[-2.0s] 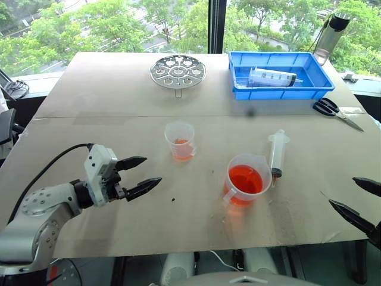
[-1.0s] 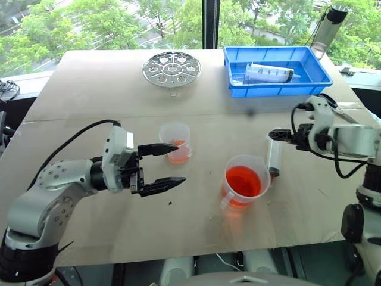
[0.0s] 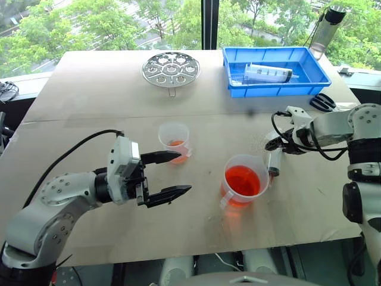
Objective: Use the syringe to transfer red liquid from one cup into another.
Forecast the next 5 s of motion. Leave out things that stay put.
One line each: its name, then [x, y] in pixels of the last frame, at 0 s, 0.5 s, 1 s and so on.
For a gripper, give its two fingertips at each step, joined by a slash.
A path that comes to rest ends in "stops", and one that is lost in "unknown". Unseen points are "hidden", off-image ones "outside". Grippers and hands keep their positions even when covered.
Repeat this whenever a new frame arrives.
large clear plastic syringe: [274, 155] [293, 136] [307, 98] [294, 94] [276, 112] [265, 131] [254, 150] [250, 154] stops
left gripper: [182, 154]/[192, 187] [182, 149]/[193, 180] [181, 134]/[193, 162] [181, 114]/[193, 138] [189, 103]/[201, 128] [212, 97]/[223, 125] [235, 90]/[246, 123] [242, 93]/[252, 124] [247, 104]/[253, 127] [249, 111]/[253, 132] [251, 126]/[253, 133]
right gripper: [265, 148]/[272, 141] [282, 132]/[294, 123] [292, 97]/[316, 88] [275, 100]/[304, 89] [257, 119]/[285, 108] [249, 136]/[274, 126] [241, 154]/[263, 145] [237, 158]/[258, 149] stops

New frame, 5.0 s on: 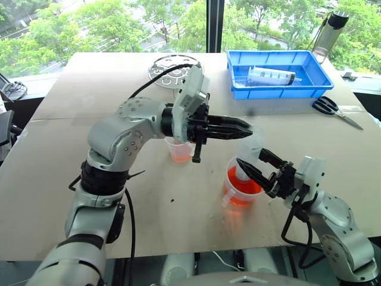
large clear plastic syringe: [249, 155] [250, 152] [252, 148] [256, 150] [257, 152] [255, 149] [254, 143] [253, 141] [251, 140] [250, 139] [247, 140]
left gripper: [251, 126]/[253, 133] [252, 123]/[254, 130] [254, 118]/[256, 125] [261, 116]/[262, 123] [263, 116]/[264, 123] [251, 100]/[253, 116] [231, 80]/[234, 104] [228, 98]/[231, 120] [238, 123]/[239, 150] [247, 126]/[250, 153] [245, 129]/[251, 149]
right gripper: [236, 158]/[257, 148] [237, 156]/[257, 146] [239, 153]/[260, 143] [243, 155]/[264, 146] [243, 159]/[264, 149] [241, 158]/[262, 148] [238, 153]/[260, 143] [238, 150]/[260, 140] [237, 150]/[257, 139] [238, 152]/[256, 138] [237, 151]/[254, 138]

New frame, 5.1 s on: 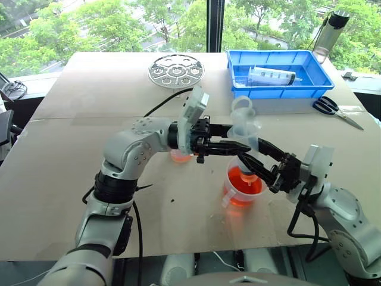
large clear plastic syringe: [246, 141] [246, 136] [245, 131] [245, 127] [244, 120] [242, 114] [243, 115] [233, 105] [170, 58] [171, 85] [172, 96]
left gripper: [245, 129]/[251, 148] [245, 126]/[252, 144] [244, 121]/[252, 139] [242, 116]/[251, 134] [241, 110]/[250, 126] [240, 105]/[250, 120] [242, 106]/[251, 120] [231, 96]/[242, 108] [163, 51]/[178, 57] [166, 75]/[180, 86] [168, 86]/[181, 100]
right gripper: [237, 151]/[254, 138] [226, 164]/[249, 133] [235, 161]/[259, 132] [246, 159]/[270, 132] [254, 156]/[278, 129] [253, 148]/[278, 121] [254, 148]/[277, 123] [266, 133]/[293, 109] [232, 77]/[261, 53] [193, 59]/[220, 38] [173, 66]/[197, 45]

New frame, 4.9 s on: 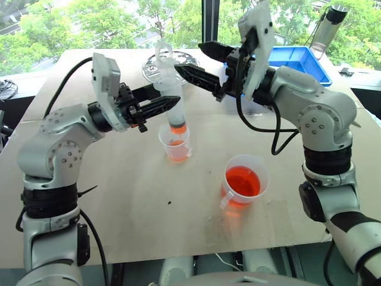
large clear plastic syringe: [171, 94] [173, 105] [174, 105] [175, 109] [176, 113] [176, 114] [176, 113] [177, 108] [145, 121] [108, 142] [127, 159]
left gripper: [167, 85]/[181, 98] [169, 94]/[181, 108] [171, 94]/[183, 107] [173, 97]/[184, 111] [174, 99]/[184, 113] [174, 101]/[185, 114] [175, 99]/[185, 112] [171, 95]/[184, 108] [143, 105]/[152, 114] [110, 123]/[114, 127] [139, 142]/[143, 147]
right gripper: [174, 66]/[198, 45] [171, 68]/[193, 45] [170, 65]/[173, 57] [170, 74]/[172, 65] [172, 85]/[174, 77] [173, 88]/[175, 79] [174, 85]/[176, 76] [167, 88]/[185, 64] [210, 130]/[226, 98] [261, 176]/[273, 135] [267, 206]/[282, 164]

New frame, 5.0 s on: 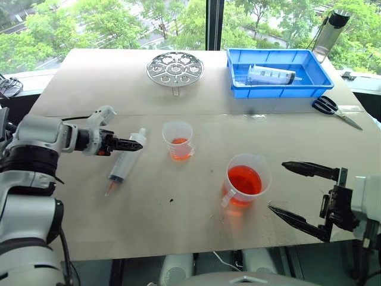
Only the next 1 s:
large clear plastic syringe: [127, 159] [151, 149] [148, 146]
left gripper: [139, 142]/[143, 147] [117, 94]/[136, 95] [136, 141]/[154, 153]
right gripper: [267, 206]/[282, 164] [290, 189]/[311, 161] [308, 203]/[327, 175]

